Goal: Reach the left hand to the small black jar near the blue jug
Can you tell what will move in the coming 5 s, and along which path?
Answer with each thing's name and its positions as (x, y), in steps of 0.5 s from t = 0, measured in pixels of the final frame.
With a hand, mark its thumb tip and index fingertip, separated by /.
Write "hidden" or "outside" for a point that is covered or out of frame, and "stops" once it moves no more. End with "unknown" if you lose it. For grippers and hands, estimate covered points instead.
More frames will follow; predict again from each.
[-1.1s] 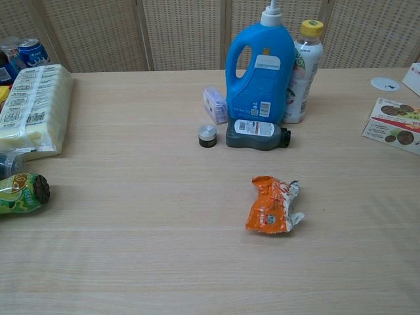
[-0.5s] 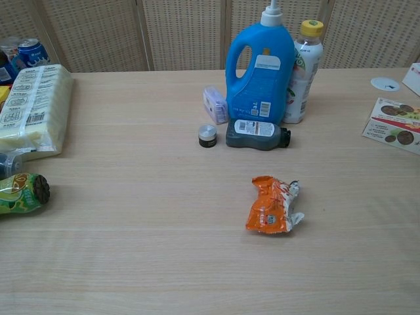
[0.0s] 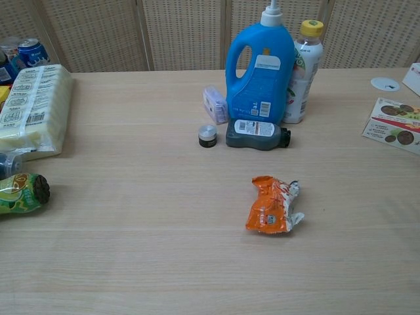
small black jar with silver lid: (207, 136) (207, 136) (207, 136) (207, 136) (207, 136) (207, 136) (207, 137) (207, 138) (204, 135) (199, 130) (179, 85)
lilac plastic box: (215, 105) (215, 105) (215, 105) (215, 105) (219, 104) (223, 103) stops
robot hand: outside (96, 113)/(109, 87) (141, 125)/(155, 94) (182, 137)/(194, 107) (203, 145)/(215, 118) (208, 147)/(219, 125) (204, 149)/(213, 127) (205, 149)/(214, 129) (204, 145)/(211, 126) (200, 138)/(205, 123) (182, 95)/(185, 76)

